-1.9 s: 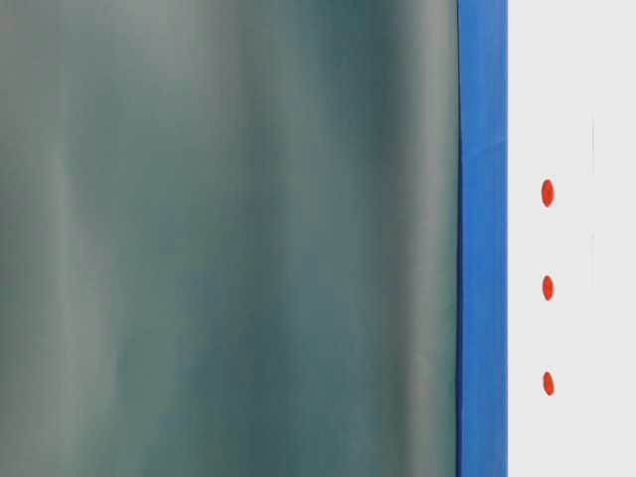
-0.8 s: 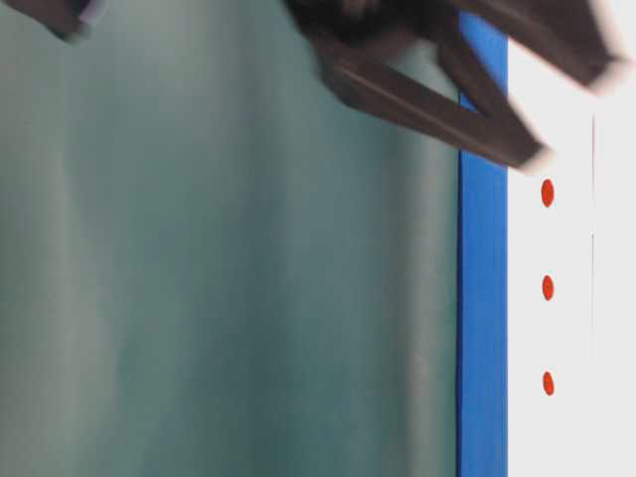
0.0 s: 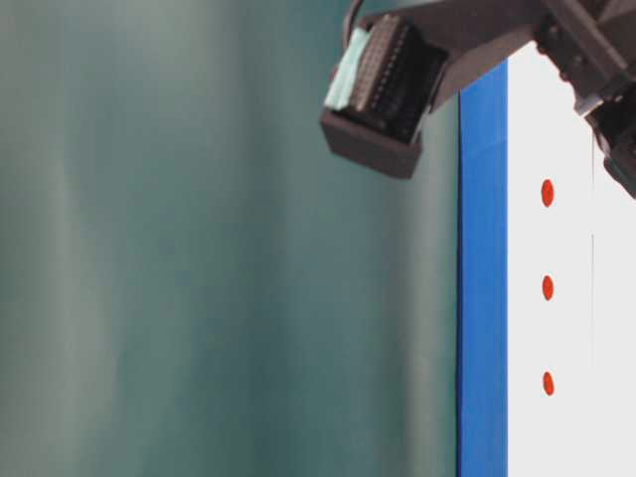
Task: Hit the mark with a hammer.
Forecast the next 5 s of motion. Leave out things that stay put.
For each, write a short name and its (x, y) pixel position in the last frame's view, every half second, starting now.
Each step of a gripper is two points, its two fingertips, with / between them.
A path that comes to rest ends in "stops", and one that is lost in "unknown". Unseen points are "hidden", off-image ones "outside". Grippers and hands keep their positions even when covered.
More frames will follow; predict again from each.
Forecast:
wooden mallet: hidden hidden (574, 388) (393, 367) (328, 338) (268, 329) (226, 331) (204, 333) stops
right gripper: (634, 204)/(634, 229) (634, 235)/(634, 246) (609, 285)/(598, 288) (419, 272)/(405, 280) (347, 281)/(335, 288) (295, 291)/(273, 292) (254, 296)/(216, 297) (233, 298)/(184, 301) stops

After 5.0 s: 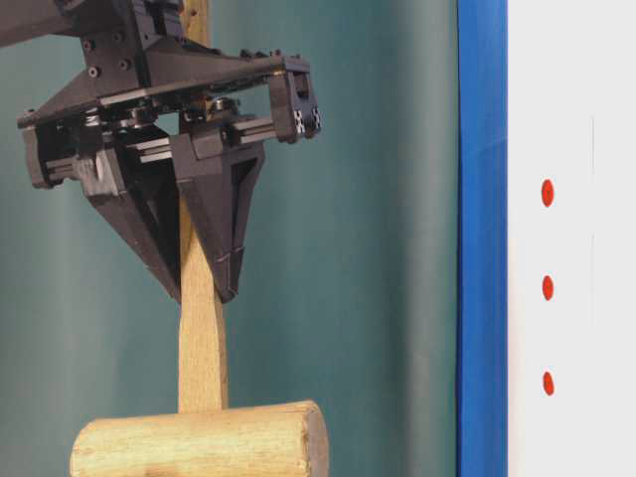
wooden mallet: (201, 333) (201, 333) (203, 333) (217, 335) (232, 336) (245, 339) (253, 343) (254, 345) (256, 342) (266, 324) (277, 307)
right gripper: (230, 299)/(181, 302) (230, 299)/(181, 302) (232, 299)/(183, 302) (262, 275)/(206, 279) (293, 250)/(229, 255) (324, 225)/(260, 235) (346, 206)/(309, 229) (323, 221)/(309, 231) (326, 216)/(312, 226) (330, 193)/(317, 201) (337, 173)/(325, 181)
left gripper: outside (152, 394)/(177, 396) (164, 390)/(185, 380) (178, 393)/(194, 381) (192, 397)/(203, 382) (206, 402)/(212, 384) (217, 411)/(218, 386) (216, 414)/(216, 389) (214, 416)/(215, 389) outside outside

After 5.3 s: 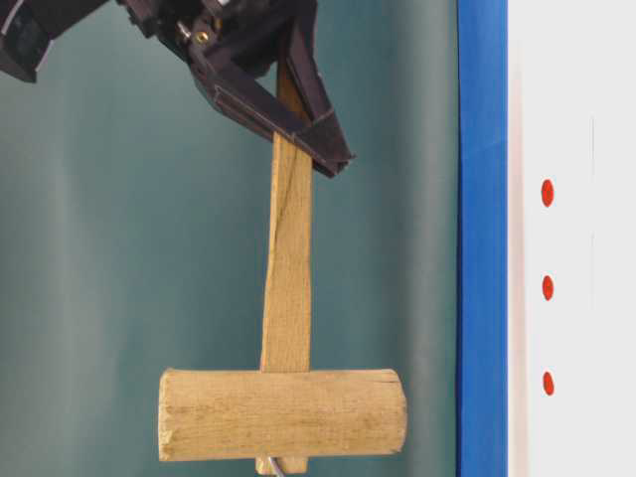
wooden mallet: (286, 298) (331, 298) (400, 296) (462, 280) (462, 247) (461, 215) (463, 187) (465, 161) (467, 134) (425, 142) (326, 159)
right gripper: (345, 165)/(333, 174) (377, 172)/(366, 179) (446, 174)/(435, 180) (518, 156)/(506, 162) (516, 119)/(504, 124) (514, 81)/(502, 87) (519, 54)/(507, 58) (525, 30)/(513, 32) (530, 5)/(519, 5) (487, 1)/(475, 4) (383, 5)/(371, 13)

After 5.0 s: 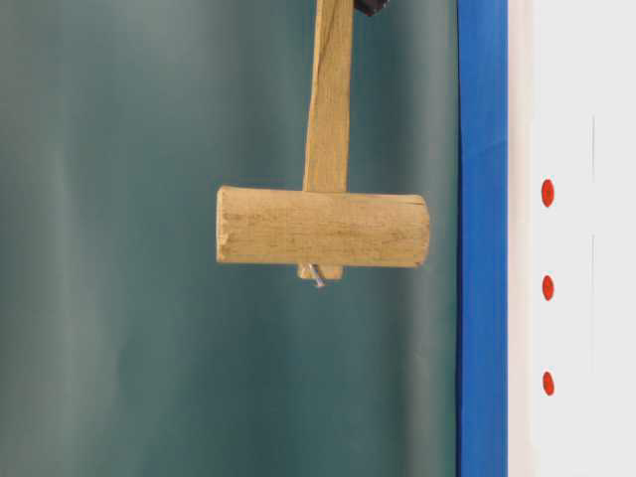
wooden mallet: (326, 159) (328, 263) (329, 288) (329, 313) (330, 333) (333, 334) (335, 335) (359, 341) (335, 345) (301, 348) (290, 348)
right gripper: (383, 5)/(371, 13) (379, 122)/(368, 132) (380, 151)/(368, 161) (381, 180)/(369, 189) (382, 204)/(370, 213) (383, 204)/(370, 213) (383, 205)/(370, 214) (367, 213)/(345, 224) (359, 220)/(333, 226) stops
left gripper: outside outside outside outside (314, 393)/(296, 371) (324, 393)/(307, 372) (330, 393)/(314, 374) (338, 396)/(322, 378) (293, 395)/(309, 398) (241, 390)/(295, 415) (224, 383)/(304, 402)

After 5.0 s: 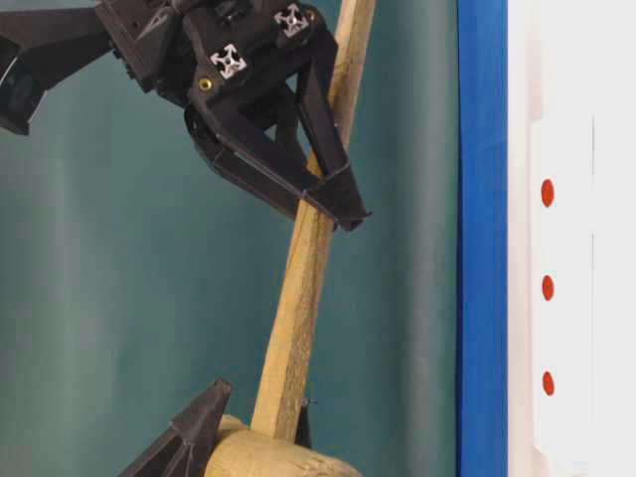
wooden mallet: (290, 348) (290, 348) (293, 348) (303, 339) (327, 316) (371, 312) (475, 327) (617, 342) hidden hidden hidden
right gripper: (358, 224)/(330, 228) (358, 226)/(336, 234) (358, 227)/(339, 237) (358, 213)/(340, 224) (357, 175)/(340, 186) (383, 150)/(366, 162) (486, 154)/(470, 166) (632, 169)/(617, 179) (634, 173)/(634, 183) (634, 162)/(634, 175) (632, 132)/(625, 163)
left gripper: (224, 383)/(304, 402) (224, 383)/(303, 402) (215, 384)/(307, 405) (210, 408)/(312, 430) outside outside outside outside outside outside outside

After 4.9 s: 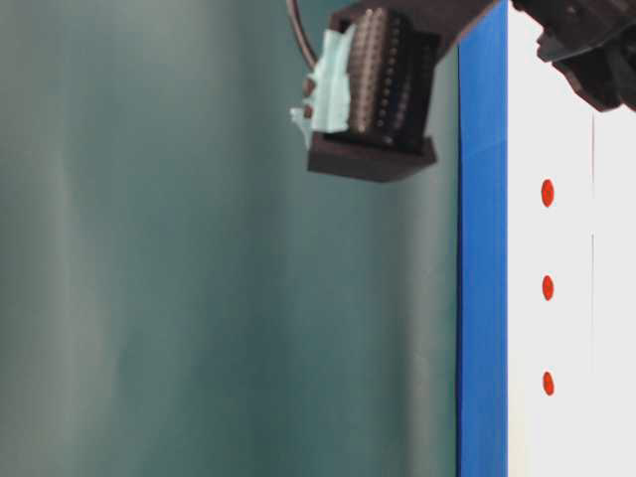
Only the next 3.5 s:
right gripper: (634, 129)/(634, 159) (611, 146)/(570, 184) (587, 163)/(503, 208) (453, 175)/(407, 185) (326, 132)/(303, 144) outside outside outside

